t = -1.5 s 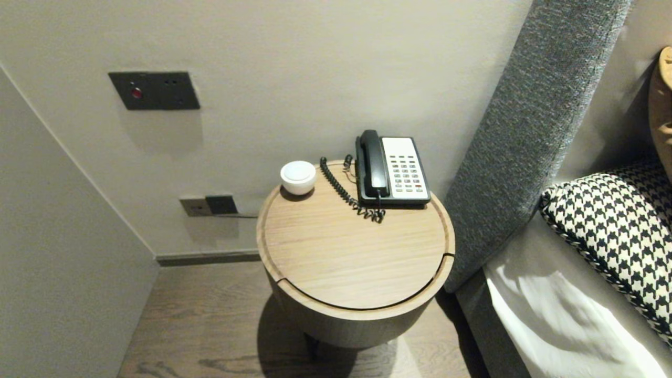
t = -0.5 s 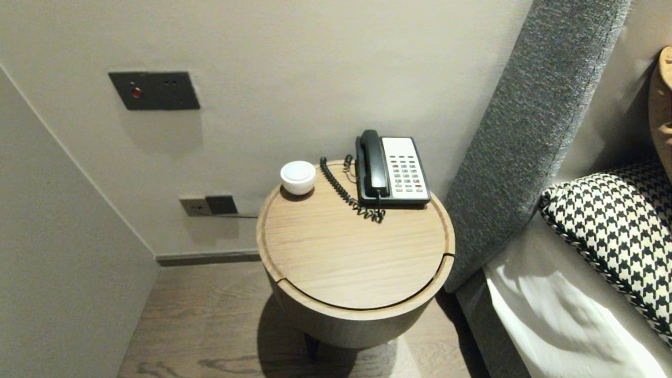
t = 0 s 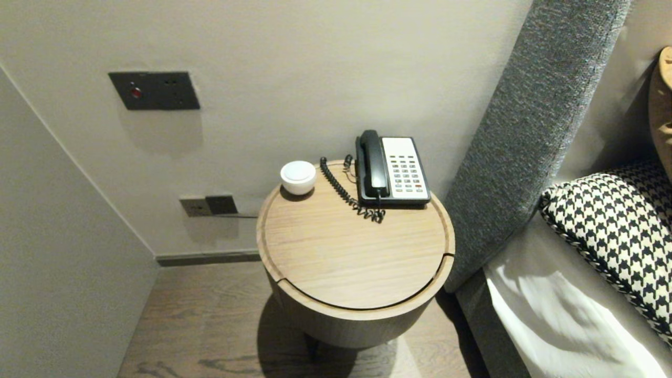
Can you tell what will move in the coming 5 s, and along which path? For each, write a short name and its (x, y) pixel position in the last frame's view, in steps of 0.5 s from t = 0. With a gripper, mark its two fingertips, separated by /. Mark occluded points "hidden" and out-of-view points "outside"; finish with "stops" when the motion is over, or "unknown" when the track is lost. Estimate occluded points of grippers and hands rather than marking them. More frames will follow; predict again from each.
curved wooden drawer: (359, 298) (359, 298) (359, 298) (359, 298) (359, 298) (359, 298) (359, 298) (359, 298) (359, 298) (361, 303) (364, 313)
robot's left gripper: outside outside outside outside outside (84, 335)/(86, 335) (198, 305)/(199, 305) (286, 269)/(288, 268) (298, 269)/(299, 269) (300, 290)/(301, 290) (298, 301)/(299, 301)

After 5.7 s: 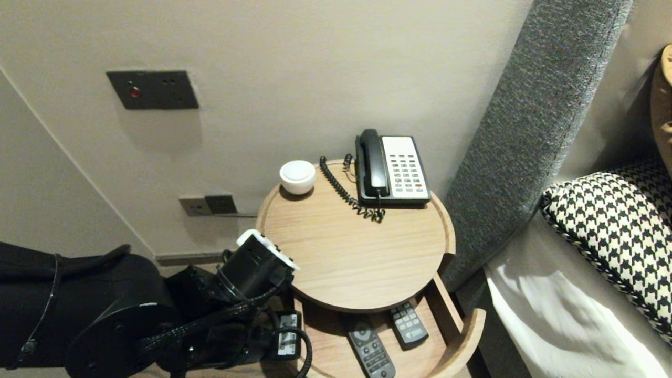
curved wooden drawer: (372, 335) (375, 343) (377, 347) (377, 347) (379, 352) (381, 356) stops
black remote control: (363, 337) (366, 348) (366, 352) (367, 353) (368, 359) (370, 365) (371, 370) hidden hidden hidden hidden
grey remote control: (401, 312) (406, 325) (408, 331) (409, 332) (411, 339) (414, 346) stops
robot's left gripper: (287, 339)/(288, 339) (288, 359)/(290, 359) (305, 341)/(306, 341) (306, 374)/(308, 374) outside outside outside (322, 377)/(323, 377) outside (336, 367)/(337, 367) (356, 348)/(357, 348)

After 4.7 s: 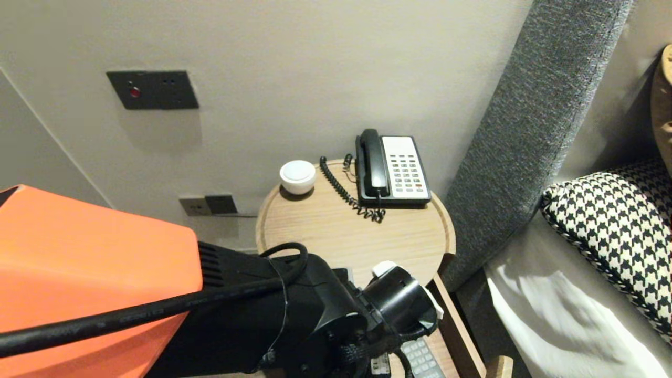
robot's left gripper: (347, 356)/(348, 356) (350, 349)/(369, 348) (340, 351)/(385, 348) (331, 348)/(383, 344) (329, 340)/(384, 334) (323, 341)/(379, 335) (323, 339)/(378, 332) (321, 344)/(376, 338) (326, 347)/(372, 341) (339, 346)/(365, 343) (339, 347)/(368, 345)

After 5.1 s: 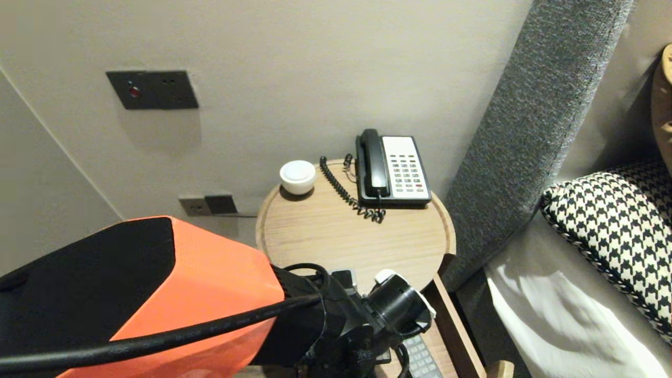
black remote control: hidden hidden hidden hidden hidden (359, 369) (358, 365) (357, 364) (355, 362) (352, 359) (348, 355)
robot's left gripper: (340, 349)/(368, 347) (343, 372)/(373, 371) (343, 372)/(373, 371) (340, 368)/(369, 367) (341, 354)/(369, 351) (335, 342)/(363, 339) (335, 335)/(363, 332) (341, 352)/(371, 349) (342, 352)/(372, 348) (340, 360)/(371, 355) (336, 366)/(368, 362)

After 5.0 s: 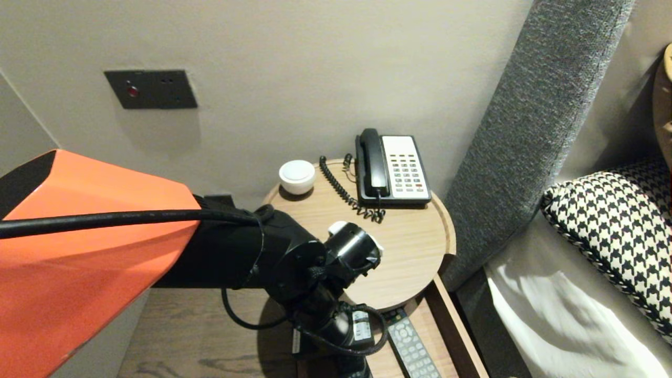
black remote control: (348, 355) hidden (342, 375) (338, 353) (333, 331) (328, 309) (322, 284) (316, 259) (314, 256) stops
robot's left gripper: (336, 366)/(368, 362) outside/(366, 377) (332, 377)/(365, 375) (323, 373)/(358, 371) (307, 315)/(338, 311) (306, 268)/(334, 259) (305, 241)/(330, 229) (294, 234)/(316, 224) (294, 232)/(316, 223) (292, 233)/(314, 224) (287, 236)/(321, 223)

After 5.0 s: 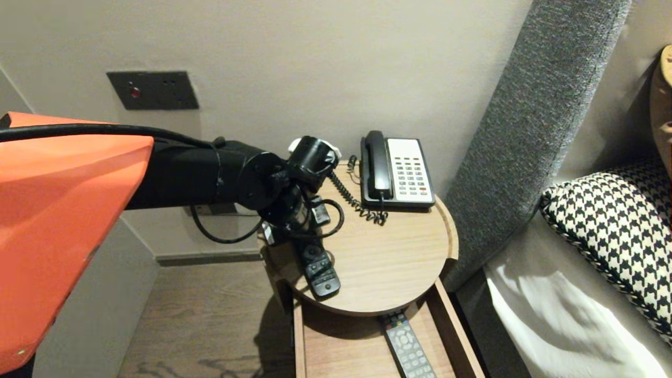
robot's left gripper: (287, 236)/(321, 223) (279, 235)/(326, 215) (282, 272)/(312, 261) (289, 341)/(290, 340) outside outside (400, 371)/(438, 371) (388, 372)/(442, 368) (380, 358)/(437, 353) (375, 344)/(430, 337) (368, 340)/(420, 333)

